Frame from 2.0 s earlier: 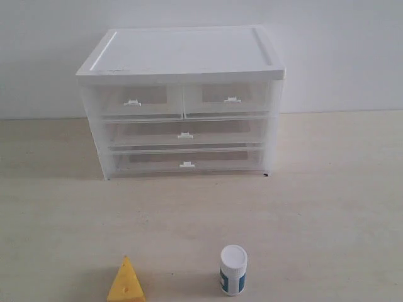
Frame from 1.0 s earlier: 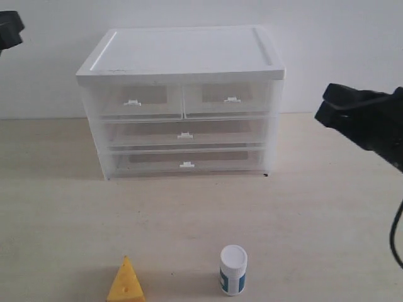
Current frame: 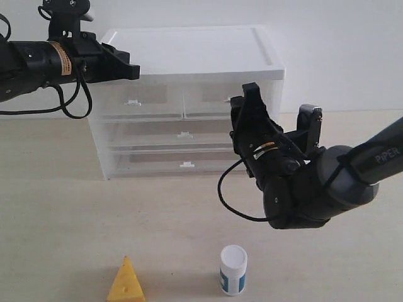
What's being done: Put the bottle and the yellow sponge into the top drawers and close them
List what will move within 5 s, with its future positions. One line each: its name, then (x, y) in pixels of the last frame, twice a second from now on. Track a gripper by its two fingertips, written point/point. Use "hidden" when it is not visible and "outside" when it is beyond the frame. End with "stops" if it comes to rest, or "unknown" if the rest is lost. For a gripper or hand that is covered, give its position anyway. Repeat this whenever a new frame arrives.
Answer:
small clear plastic drawer: (227, 98) (227, 98) (227, 98) (227, 98) (228, 99) (236, 115) (235, 128) stops
robot's right gripper: (236, 100)/(238, 121) (230, 96)/(232, 117) (232, 100)/(233, 121) (229, 89)/(231, 111) (228, 100)/(228, 101) (234, 122)/(234, 123) (223, 146)/(223, 147) (219, 140)/(228, 173) (183, 187)/(215, 200) (206, 216)/(215, 210) (233, 282)/(266, 236)

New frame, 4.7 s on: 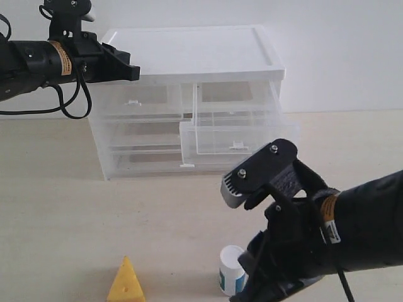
white bottle with teal label: (232, 271) (232, 271) (230, 272) (229, 273) (236, 184) (237, 106) (214, 104) (210, 127) (216, 128) (226, 129) (241, 135)
robot's right gripper: (241, 260)/(254, 247) (221, 283)/(254, 238) (207, 297)/(239, 255) (211, 284)/(227, 264) (217, 199)/(237, 179) (229, 77)/(252, 81) (202, 86)/(222, 100) (210, 79)/(240, 92) (199, 108)/(199, 108) (198, 118)/(198, 118) (228, 87)/(228, 87)

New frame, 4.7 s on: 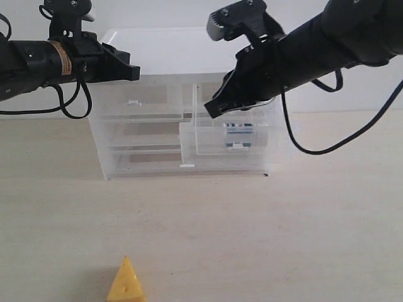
white bottle with teal label: (241, 135) (241, 135) (241, 132) (239, 121) (237, 110) hidden hidden hidden hidden hidden hidden
small clear plastic drawer: (237, 129) (237, 129) (236, 127) (234, 118) (233, 110) (232, 107) (230, 102) (227, 99) stops
robot's left gripper: (126, 60)/(128, 61) (126, 61)/(128, 61) (125, 61)/(127, 62) (125, 61)/(127, 62) (125, 61)/(127, 62) (125, 61)/(127, 62) (125, 61)/(127, 62) (128, 64)/(130, 65) (107, 60)/(109, 61) (77, 32)/(79, 33) (86, 28)/(89, 29)
robot's right gripper: (216, 102)/(216, 102) (220, 126)/(220, 126) (244, 161)/(245, 161) (226, 147)/(243, 135) (211, 109)/(228, 98) (228, 111)/(246, 100) (221, 114)/(222, 114) (217, 101)/(217, 101) (239, 87)/(239, 87) (228, 97)/(228, 97) (155, 125)/(155, 125)

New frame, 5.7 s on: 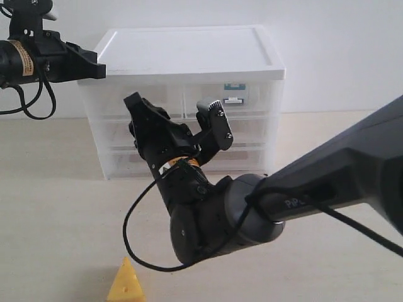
small clear plastic drawer: (137, 101) (137, 101) (137, 101) (137, 101) (136, 101) (132, 106) (131, 115) stops
robot's right gripper: (141, 102)/(149, 115) (134, 97)/(139, 119) (141, 97)/(143, 109) (133, 98)/(135, 108) (130, 101)/(130, 102) (120, 113)/(120, 113) (107, 149)/(107, 149) (78, 165)/(109, 171) (141, 175)/(166, 154) (117, 100)/(132, 79) (129, 116)/(136, 94)

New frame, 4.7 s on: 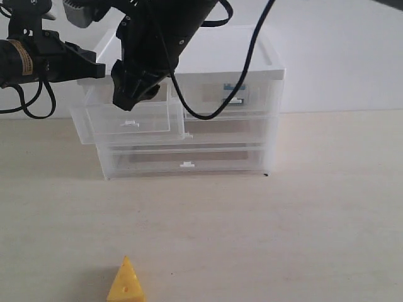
small clear plastic drawer: (131, 115) (131, 115) (131, 114) (130, 113) (129, 119) (128, 124) (128, 128) (127, 133) stops
robot's right gripper: (120, 105)/(131, 84) (132, 114)/(139, 92) (141, 117)/(146, 95) (145, 114)/(146, 112) (149, 125)/(149, 124) (148, 131)/(148, 129) (147, 135)/(147, 134) (146, 153)/(150, 123) (130, 126)/(144, 95) (91, 199)/(109, 157) (105, 298)/(155, 251)

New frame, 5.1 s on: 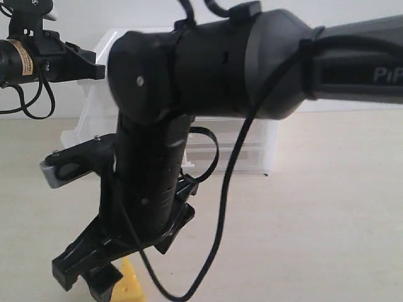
yellow wedge sponge: (126, 284) (126, 284) (126, 284) hidden hidden (118, 281) (119, 281) (127, 273) (139, 224) (152, 138) (157, 103)
robot's right gripper: (98, 297)/(152, 251) outside/(146, 275) outside/(147, 290) outside/(134, 300) outside (81, 298)/(146, 270) (89, 291)/(145, 277) (111, 301)/(146, 286) (125, 285)/(156, 255) (140, 127)/(169, 108) (132, 125)/(157, 107)

